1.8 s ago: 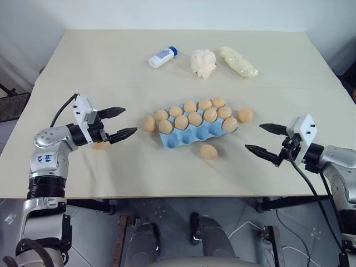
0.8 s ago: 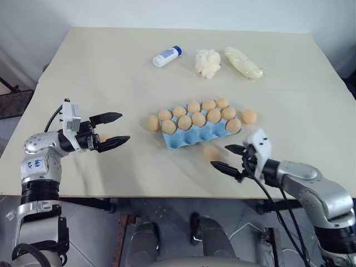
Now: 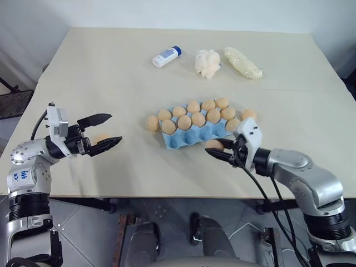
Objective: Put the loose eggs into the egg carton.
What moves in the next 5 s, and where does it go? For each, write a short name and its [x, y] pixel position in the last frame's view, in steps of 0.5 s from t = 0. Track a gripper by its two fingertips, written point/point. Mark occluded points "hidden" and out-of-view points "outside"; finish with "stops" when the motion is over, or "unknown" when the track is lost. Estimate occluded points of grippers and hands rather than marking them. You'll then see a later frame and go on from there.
brown egg: [214, 147] [218, 129] [218, 126] [216, 127] [214, 127] [212, 126] hidden hidden hidden hidden [210, 127]
brown egg: [249, 116] hidden hidden hidden [243, 115] [242, 114] [227, 118] [208, 122] [189, 127] [191, 130] [194, 131]
brown egg: [102, 141] [101, 141] [101, 142] [100, 143] [98, 144] [97, 144] [95, 145] stops
brown egg: [152, 123] [151, 123] [150, 123] [150, 123] [147, 124] [146, 124] stops
left gripper: [112, 116]/[122, 137] [112, 114]/[122, 136] [112, 112]/[123, 133] [112, 109]/[123, 131] [112, 107]/[123, 130] [106, 110]/[120, 132] [106, 118]/[119, 140] [108, 127]/[119, 150] [109, 137]/[119, 159] [100, 130]/[115, 151] [88, 123]/[110, 141]
right gripper: [215, 140]/[205, 149] [219, 119]/[209, 130] [236, 112]/[223, 124] [263, 110]/[246, 123] [278, 102]/[257, 113] [258, 102]/[238, 109] [236, 108]/[219, 115] [214, 114]/[200, 123] [191, 121]/[180, 132] [203, 120]/[195, 139] [218, 116]/[214, 142]

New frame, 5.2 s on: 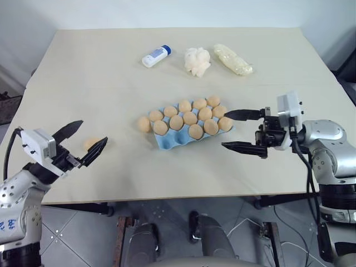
brown egg: [94, 145] [94, 145] [95, 145] [107, 137] [138, 121] [172, 120] [177, 126] [182, 133] stops
left gripper: [83, 121]/[107, 137] [77, 130]/[103, 138] [88, 136]/[112, 142] [101, 131]/[118, 135] [136, 114]/[151, 123] [172, 109]/[183, 122] [178, 108]/[189, 125] [184, 107]/[194, 129] [150, 103]/[165, 121] [114, 107]/[135, 119] [137, 112]/[153, 125]
right gripper: [224, 115]/[221, 144] [225, 113]/[226, 142] [223, 112]/[223, 140] [224, 112]/[223, 140] [229, 119]/[227, 147] [236, 130]/[233, 157] [242, 131]/[236, 155] [248, 132]/[240, 154] [245, 127]/[238, 150] [243, 123]/[236, 146] [245, 131]/[238, 152]

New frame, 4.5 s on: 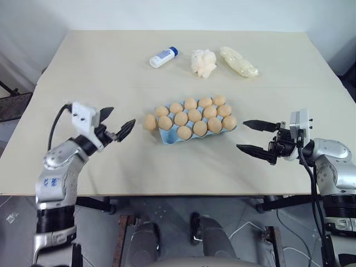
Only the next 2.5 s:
brown egg: [150, 122] [144, 121] [142, 121] [136, 115] [161, 122] [166, 133]
left gripper: [114, 107]/[135, 119] [137, 112]/[153, 125] [141, 112]/[155, 123] [144, 108]/[151, 116] [170, 116]/[176, 126] [171, 115]/[182, 134]
right gripper: [243, 123]/[236, 146] [245, 131]/[238, 152] [247, 130]/[239, 151] [249, 131]/[240, 152] [251, 131]/[241, 152] [253, 131]/[242, 152]

